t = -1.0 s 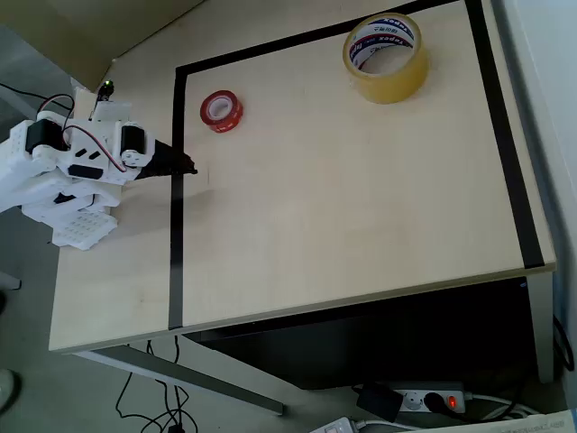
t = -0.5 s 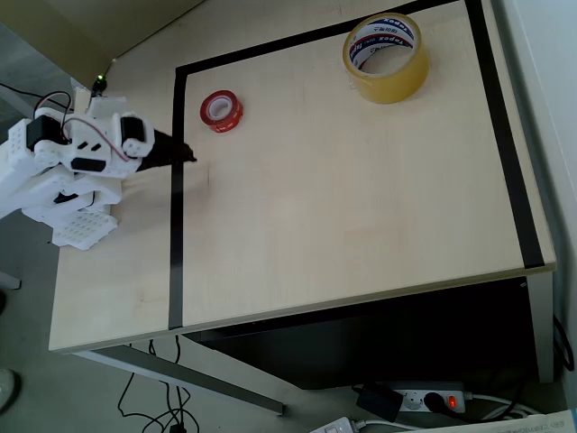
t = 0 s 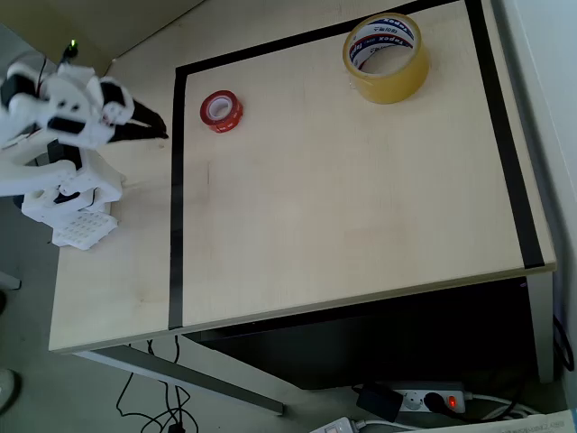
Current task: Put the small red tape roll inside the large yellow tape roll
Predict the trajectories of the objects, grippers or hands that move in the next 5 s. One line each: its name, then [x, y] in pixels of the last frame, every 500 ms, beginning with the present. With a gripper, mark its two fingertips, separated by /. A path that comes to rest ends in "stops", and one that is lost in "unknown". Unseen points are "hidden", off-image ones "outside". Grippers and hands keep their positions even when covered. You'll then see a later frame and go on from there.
small red tape roll: [222, 111] [222, 111] [222, 111] [223, 112] [229, 118] [231, 125] [240, 105] [279, 49] [340, 31] [352, 37] [370, 51]
gripper: [167, 132]/[167, 132] [169, 138]/[180, 121] [186, 142]/[204, 116] [206, 138]/[224, 112] [219, 132]/[224, 126] [219, 140]/[224, 134] [221, 128]/[226, 122] [271, 70]/[275, 61] [331, 53]/[335, 44] [344, 59]/[348, 50] [343, 64]/[349, 49]

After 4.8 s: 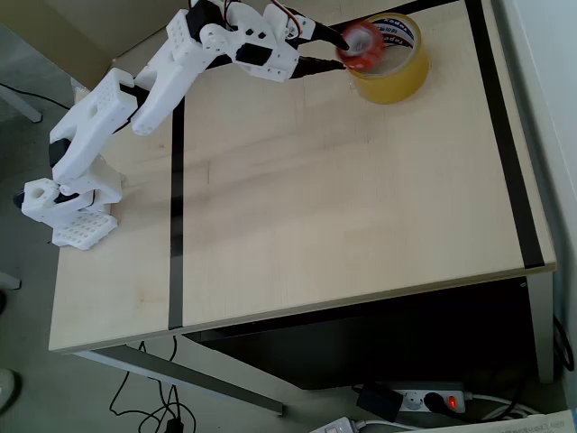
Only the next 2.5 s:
small red tape roll: [361, 46] [384, 60] stops
gripper: [345, 62]/[349, 52] [331, 70]/[336, 59] [257, 71]/[257, 71] [185, 64]/[185, 64] [178, 120]/[178, 120] [186, 154]/[186, 154]

